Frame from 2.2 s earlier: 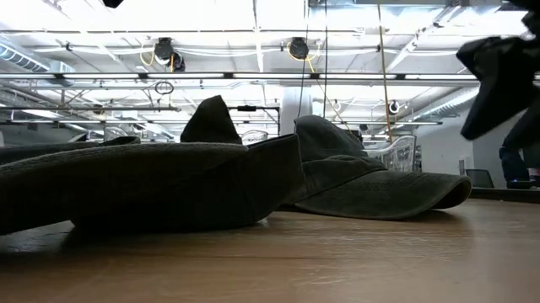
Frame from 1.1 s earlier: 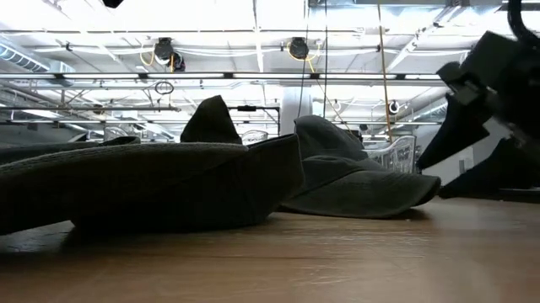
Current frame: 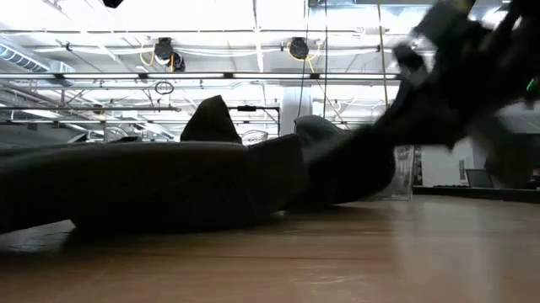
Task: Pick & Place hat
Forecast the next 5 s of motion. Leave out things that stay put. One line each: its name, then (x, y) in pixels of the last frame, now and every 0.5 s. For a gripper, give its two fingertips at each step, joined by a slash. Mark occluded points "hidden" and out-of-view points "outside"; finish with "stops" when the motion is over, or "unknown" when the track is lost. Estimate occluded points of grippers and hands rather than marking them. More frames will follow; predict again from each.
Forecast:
dark green baseball cap: (312, 170) (312, 64) (298, 54) (280, 49) (273, 37) (273, 30) (273, 19) (267, 11) (256, 8) (246, 5) (239, 4)
robot's left gripper: outside outside outside (202, 23)/outside (202, 50)/(208, 40) (212, 42)/(219, 25) (236, 16)/outside (266, 15)/outside outside (227, 2)/(227, 1) outside
robot's right gripper: (366, 151)/(365, 151) outside (337, 25)/(337, 25) (316, 18)/(316, 18) (317, 11)/(317, 11) (317, 14)/(317, 14) outside (302, 7)/(302, 7) (299, 29)/(300, 27) (302, 64)/(309, 61) (299, 26)/(299, 39)

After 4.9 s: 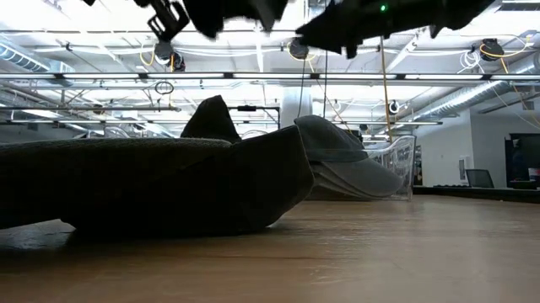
dark green baseball cap: (238, 3) (242, 4) (247, 7) (252, 10) (256, 12) (263, 5) (256, 10) (249, 14) (246, 15) (249, 22) (265, 11)
robot's left gripper: outside outside outside outside outside outside outside (154, 1)/outside outside outside (209, 6)/outside
robot's right gripper: (297, 35)/(301, 43) outside/(304, 13) outside/(283, 17) outside outside outside outside outside outside outside outside

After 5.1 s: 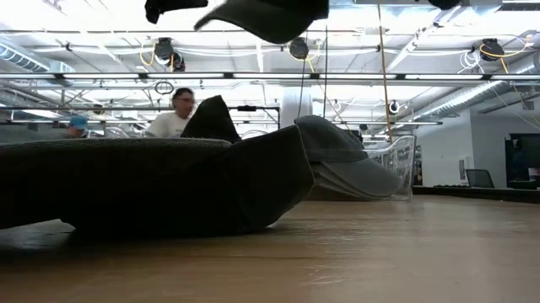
dark green baseball cap: (268, 8) (274, 6) (280, 3) (284, 3) (278, 7) (240, 27) (203, 47) (162, 69) (185, 105) (193, 117) (193, 122)
robot's left gripper: (208, 4)/outside (203, 20)/(211, 7) (222, 10)/outside (253, 5)/outside outside outside (153, 43)/(153, 42) (115, 42)/(115, 42) (150, 90)/(151, 89) (166, 70)/(166, 69) (155, 121)/(156, 121)
robot's right gripper: outside outside outside outside outside outside (302, 22)/(315, 26) (303, 31)/(316, 35) (303, 30)/(316, 35) (304, 32)/(316, 37) (306, 43)/(319, 48)

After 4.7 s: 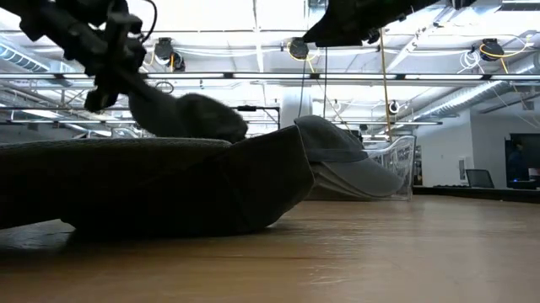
dark green baseball cap: (189, 118) (196, 124) (204, 130) (197, 137) (192, 144) (192, 150) (203, 153) (199, 153) stops
clear plastic bin of grey caps: (346, 165) (347, 165) (348, 165) (348, 165) (348, 165) (348, 165) (362, 165) (371, 165) stops
clear plastic bin of dark green caps: (194, 167) (195, 167) (196, 167) (197, 167) (197, 167) (198, 167) (209, 167) (203, 167) stops
robot's left gripper: (154, 100)/(154, 99) (153, 140)/(153, 138) (160, 119)/(166, 99) (142, 109)/(151, 80) (144, 102)/(155, 86) (178, 140)/(179, 139) (202, 179)/(202, 179) (191, 129)/(192, 128) (189, 77)/(192, 71) stops
robot's right gripper: (305, 39)/(318, 43) (306, 43)/(319, 48) (306, 43)/(319, 48) (306, 43)/(319, 48) (306, 43)/(319, 48) (306, 43)/(319, 48) (306, 44)/(319, 49) (304, 42)/(316, 48) (302, 27)/(297, 42) (334, 91)/(308, 94) (336, 106)/(300, 111)

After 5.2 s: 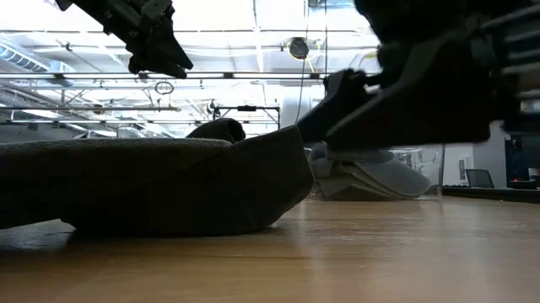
dark green baseball cap: (152, 183) (152, 183) (150, 141) (272, 77) (337, 76) (334, 108) (245, 114) (283, 135) (320, 156) (351, 169) (352, 152)
robot's right gripper: (324, 144)/(291, 140) (270, 184)/(245, 167) (260, 131)/(260, 131) outside (376, 4)/(376, 4) (382, 28)/(382, 28) (267, 6)/(267, 6) outside outside (362, 110)/(362, 110) outside

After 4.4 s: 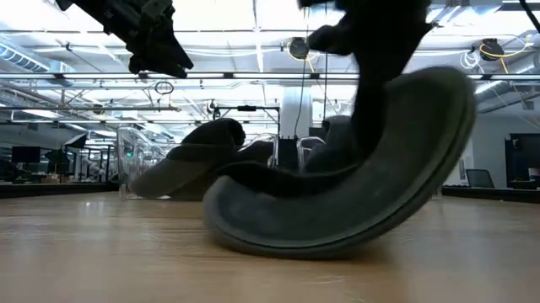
dark green baseball cap: (350, 173) (352, 155) (354, 138) (406, 170) (419, 178) (424, 178) (380, 164) hidden hidden hidden hidden
robot's left gripper: (187, 77)/(193, 67) (188, 75)/(194, 65) (190, 72)/(196, 62) (190, 72)/(196, 62) (190, 72)/(196, 62) (190, 72)/(196, 62) (190, 72)/(196, 62) (190, 72)/(196, 62) (201, 54)/(207, 42) (219, 47)/(224, 31) outside
robot's right gripper: (383, 105)/(383, 105) outside outside outside (389, 100)/(387, 106) (421, 200)/(424, 174) (423, 185)/(423, 183) outside outside outside outside

